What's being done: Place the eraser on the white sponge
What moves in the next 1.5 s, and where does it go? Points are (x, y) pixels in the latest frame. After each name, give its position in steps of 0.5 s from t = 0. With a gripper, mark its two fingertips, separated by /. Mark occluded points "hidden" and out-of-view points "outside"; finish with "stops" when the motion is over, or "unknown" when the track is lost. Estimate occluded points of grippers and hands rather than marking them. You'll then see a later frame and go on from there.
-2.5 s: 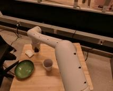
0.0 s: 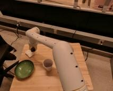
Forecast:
black eraser: (33, 49) (31, 51) (31, 52) (31, 52)
robot's right gripper: (34, 50)/(33, 50) (32, 52)/(31, 52) (33, 53)/(30, 54) (36, 52)/(26, 54)

